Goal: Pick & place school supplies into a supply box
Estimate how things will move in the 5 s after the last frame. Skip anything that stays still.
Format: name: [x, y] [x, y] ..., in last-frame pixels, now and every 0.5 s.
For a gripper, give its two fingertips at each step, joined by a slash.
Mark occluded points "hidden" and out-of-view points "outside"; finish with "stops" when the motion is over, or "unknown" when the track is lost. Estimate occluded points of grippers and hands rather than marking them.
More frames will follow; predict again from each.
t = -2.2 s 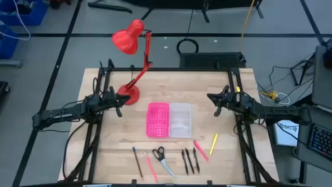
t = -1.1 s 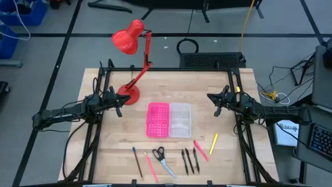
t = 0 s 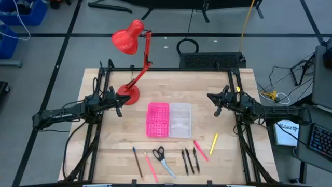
robot's left gripper: [131, 96]/[131, 97] [131, 96]/[131, 97] [131, 96]/[131, 97] [131, 96]/[131, 97] [131, 100]/[131, 101] [131, 101]/[131, 102] [139, 121]/[139, 122] [137, 137]/[136, 138] [133, 148]/[131, 149] [139, 152]/[133, 156] [138, 150]/[133, 154]

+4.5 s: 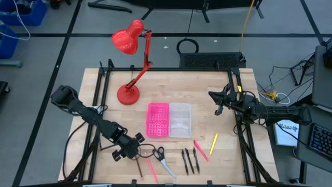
brown pencil with blue eraser: [138, 163] [138, 163] [139, 160] [140, 157] [143, 151] [154, 139] [166, 127] [175, 117] [175, 119] stops
robot's left gripper: [139, 152]/[133, 156] [138, 150]/[133, 154] [138, 150]/[133, 153] [135, 150]/[135, 151] [143, 139]/[142, 139] [167, 116]/[167, 116] [176, 106]/[175, 106] [176, 109]/[175, 109] [175, 110]/[175, 110] stops

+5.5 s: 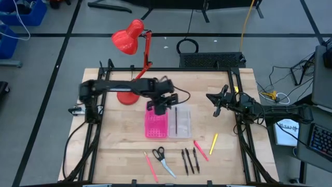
brown pencil with blue eraser: [176, 121] [179, 121] [182, 122] [185, 122] stops
yellow highlighter: [213, 144] [213, 144] [213, 144] [213, 144] [213, 144] [213, 144] hidden hidden [215, 145] hidden [208, 130]
robot's left gripper: [170, 108]/[167, 109] [144, 110]/[144, 110] [136, 117]/[136, 118] [137, 112]/[137, 112] [137, 104]/[137, 106] stops
robot's right gripper: [206, 96]/[206, 96] [206, 96]/[206, 96] [205, 96]/[205, 96] [205, 93]/[205, 93] [210, 111]/[210, 111] [211, 131]/[212, 130] [211, 140]/[217, 139] [212, 145]/[217, 144] [217, 147]/[221, 146] [218, 146]/[219, 146] [209, 137]/[209, 137]

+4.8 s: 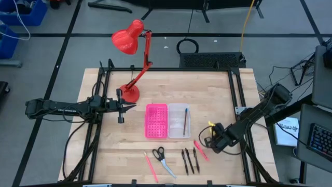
yellow highlighter: [214, 134] [200, 124] [181, 117] [179, 117] stops
pink highlighter: [201, 151] [201, 151] [201, 151] [201, 151] [201, 151] [201, 151] [201, 151] hidden hidden hidden [205, 141]
robot's right gripper: [213, 141]/[214, 141] [198, 129]/[199, 129] [179, 121]/[180, 121] [177, 121]/[177, 121] [177, 119]/[180, 118] [201, 126]/[204, 124] [200, 147]/[200, 147] [201, 156]/[201, 156] [202, 156]/[205, 151] [207, 154]/[209, 152] [211, 145]/[212, 145]

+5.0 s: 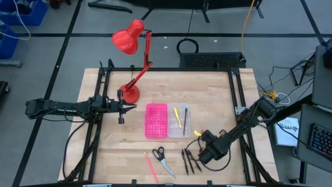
pink highlighter: [205, 141] [195, 120] [177, 113] [174, 117] stops
robot's left gripper: [137, 105]/[137, 106] [137, 105]/[137, 106] [137, 105]/[137, 106] [137, 105]/[137, 106] [137, 105]/[137, 107] [137, 106]/[137, 108] [137, 107]/[137, 108] [136, 103]/[137, 104] [134, 98]/[135, 99] [135, 112]/[135, 113] [152, 138]/[150, 141]
robot's right gripper: [211, 145]/[212, 145] [194, 125]/[195, 125] [177, 118]/[177, 118] [174, 121]/[174, 121] [173, 120]/[176, 119] [181, 109]/[183, 107] [198, 92]/[198, 92] [199, 104]/[199, 104] [200, 107]/[200, 107] stops

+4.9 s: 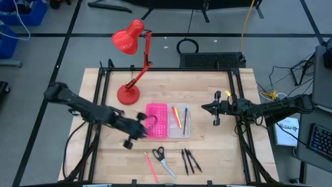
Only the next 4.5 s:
pink pencil: [151, 167] [151, 167] [151, 167] [151, 167] [151, 167] [150, 168] [148, 162] [154, 148] [164, 131] [174, 114]
robot's left gripper: [148, 135]/[147, 137] [154, 151]/[148, 156] [149, 156]/[145, 159] [149, 157]/[145, 160] [148, 155]/[144, 157] [147, 156]/[146, 156] [146, 149]/[146, 149] [162, 124]/[161, 124] [175, 112]/[174, 112] [173, 104]/[173, 104]

